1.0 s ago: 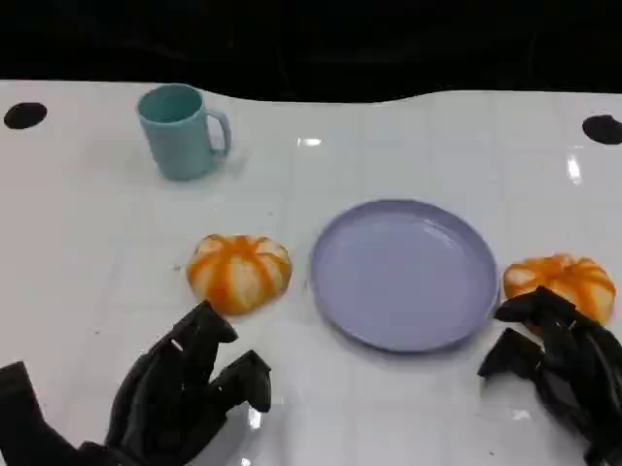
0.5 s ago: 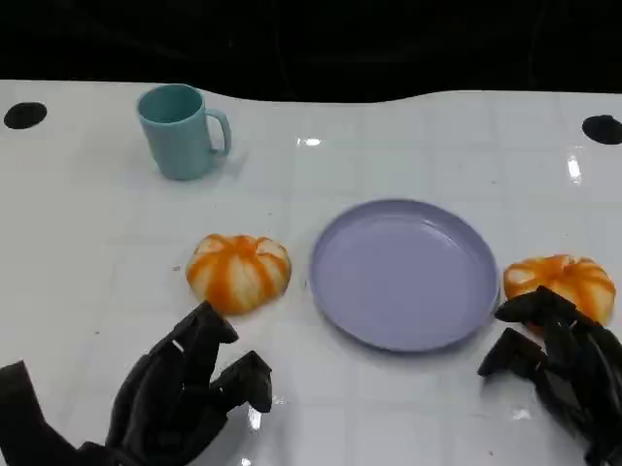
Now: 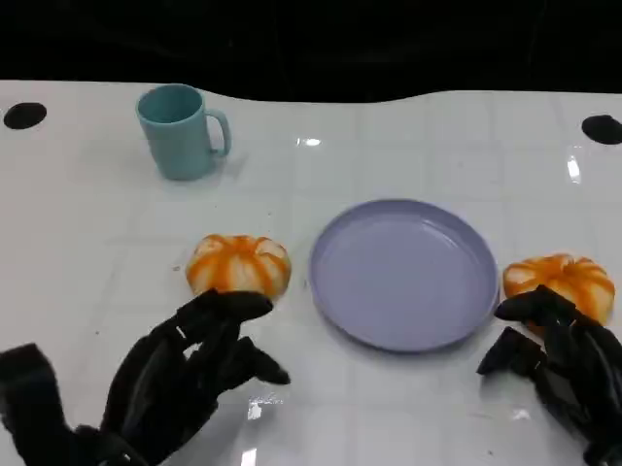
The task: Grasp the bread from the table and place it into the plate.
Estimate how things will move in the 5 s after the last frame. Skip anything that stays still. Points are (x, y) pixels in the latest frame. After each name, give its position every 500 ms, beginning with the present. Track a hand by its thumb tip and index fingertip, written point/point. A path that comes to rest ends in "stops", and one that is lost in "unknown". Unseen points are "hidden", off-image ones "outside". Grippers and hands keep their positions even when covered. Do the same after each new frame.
orange striped bread roll: (239, 274) (239, 274) (239, 274) (239, 274) (239, 274) (240, 270) (243, 261) (244, 246) (289, 190) (360, 201) (386, 238)
left black robot hand: (288, 381)/(271, 306) (273, 332)/(270, 234) (264, 334)/(271, 217) (242, 317)/(262, 203) (238, 305)/(262, 224) (238, 296)/(258, 233) (242, 285)/(256, 231) (247, 272)/(258, 222) (294, 214)/(296, 167) (357, 228)/(368, 182) (379, 262)/(398, 213)

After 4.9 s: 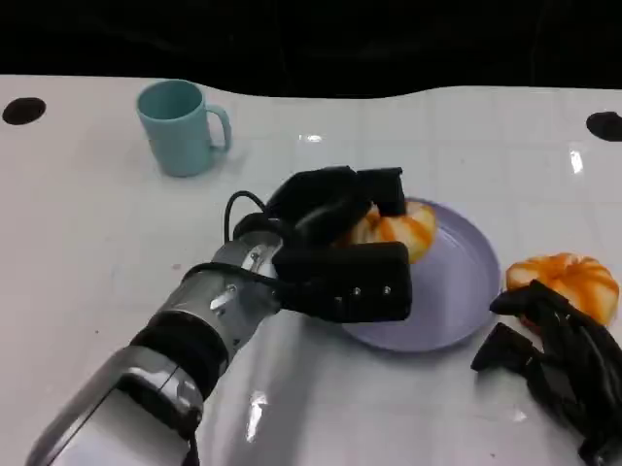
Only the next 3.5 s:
orange striped bread roll: (385, 235) (391, 260) (393, 278) (391, 284) stops
left black robot hand: (378, 261)/(396, 214) (386, 269)/(416, 209) (397, 266)/(427, 192) (398, 243)/(419, 162) (344, 213)/(366, 140) (301, 299)/(280, 223) (270, 372)/(239, 295) (259, 402)/(230, 327)

